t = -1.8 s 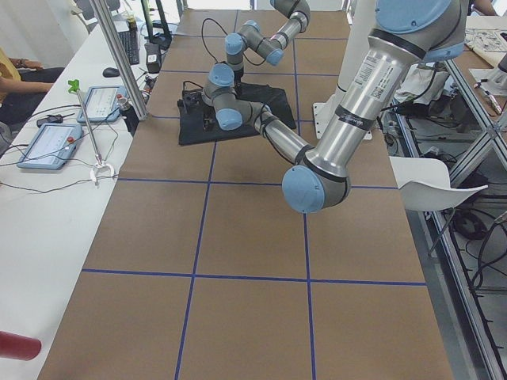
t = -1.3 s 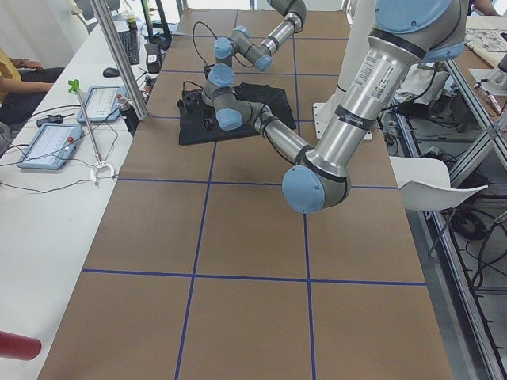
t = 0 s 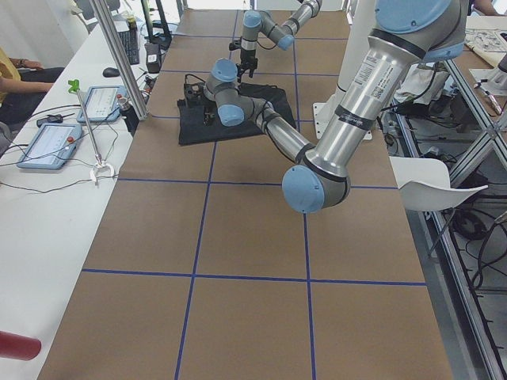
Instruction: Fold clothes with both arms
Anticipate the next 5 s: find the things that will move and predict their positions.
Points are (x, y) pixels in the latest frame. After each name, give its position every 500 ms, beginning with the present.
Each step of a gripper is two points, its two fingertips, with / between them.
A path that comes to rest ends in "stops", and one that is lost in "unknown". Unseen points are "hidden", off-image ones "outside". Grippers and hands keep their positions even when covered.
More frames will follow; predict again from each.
robot's left gripper: (204, 123)/(200, 104) (203, 119)/(200, 99) (204, 117)/(201, 97) (205, 117)/(202, 98) (205, 117)/(202, 97) (205, 117)/(202, 97) (206, 116)/(203, 96) (208, 117)/(205, 97) (209, 118)/(206, 98) (213, 114)/(210, 93) (229, 112)/(225, 92)
robot's right gripper: (240, 82)/(251, 77) (253, 81)/(265, 80) (266, 88)/(278, 85) (272, 92)/(283, 87) (270, 91)/(281, 87) (270, 92)/(280, 88) (270, 92)/(279, 88) (272, 92)/(276, 90) (273, 89)/(273, 89) (277, 88)/(277, 87) (286, 88)/(286, 88)

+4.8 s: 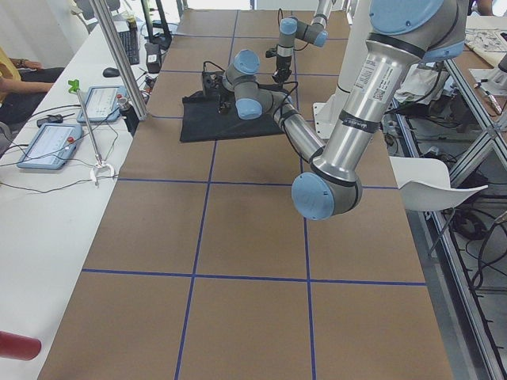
robot's left gripper: (219, 111)/(215, 90) (247, 119)/(242, 100) (280, 126)/(271, 109) (296, 133)/(287, 117) (300, 135)/(292, 122) (300, 134)/(293, 123) (305, 136)/(298, 126) (306, 137)/(300, 127) (305, 137)/(300, 129) (304, 134)/(302, 131) (303, 129)/(303, 129)
robot's right gripper: (281, 89)/(281, 89) (290, 87)/(290, 87) stops

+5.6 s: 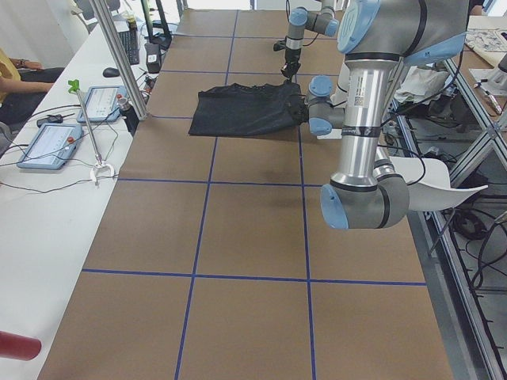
black T-shirt: (246, 109) (240, 109) (234, 108) (228, 108) (224, 109) stops
robot's left gripper: (306, 120)/(306, 120) (293, 105)/(293, 105) (250, 103)/(250, 103) (220, 108)/(220, 108) (203, 112)/(203, 112) (188, 122)/(186, 117) (184, 125)/(178, 108) (184, 136)/(185, 118) (178, 170)/(188, 153) (180, 210)/(196, 190) (198, 227)/(213, 205)
robot's right gripper: (289, 83)/(289, 83) (285, 75)/(285, 75) (263, 73)/(264, 73) (238, 75)/(238, 75) (223, 78)/(224, 78) (209, 84)/(213, 82) (199, 81)/(212, 76) (206, 72)/(215, 65) (217, 52)/(219, 44) (230, 32)/(229, 24) (243, 19)/(242, 12)

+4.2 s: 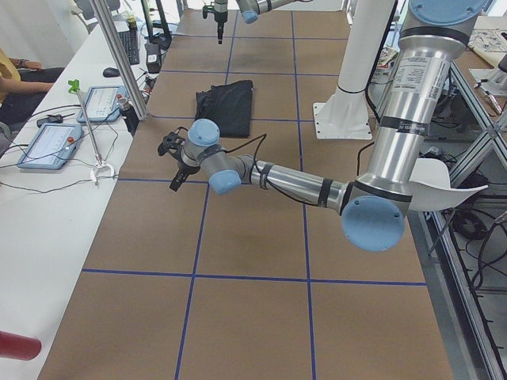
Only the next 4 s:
robot's left gripper: (176, 187)/(189, 169) (188, 219)/(204, 199) (201, 232)/(216, 210) (205, 250)/(219, 227) (211, 249)/(225, 225) (211, 245)/(225, 221) (211, 241)/(225, 217) stops
robot's right gripper: (221, 44)/(222, 35) (236, 26)/(235, 19) (245, 17)/(245, 10) (250, 17)/(249, 10) (250, 13)/(249, 6) (249, 13)/(249, 6) (251, 13)/(250, 6) (251, 11)/(250, 4) (255, 7)/outside

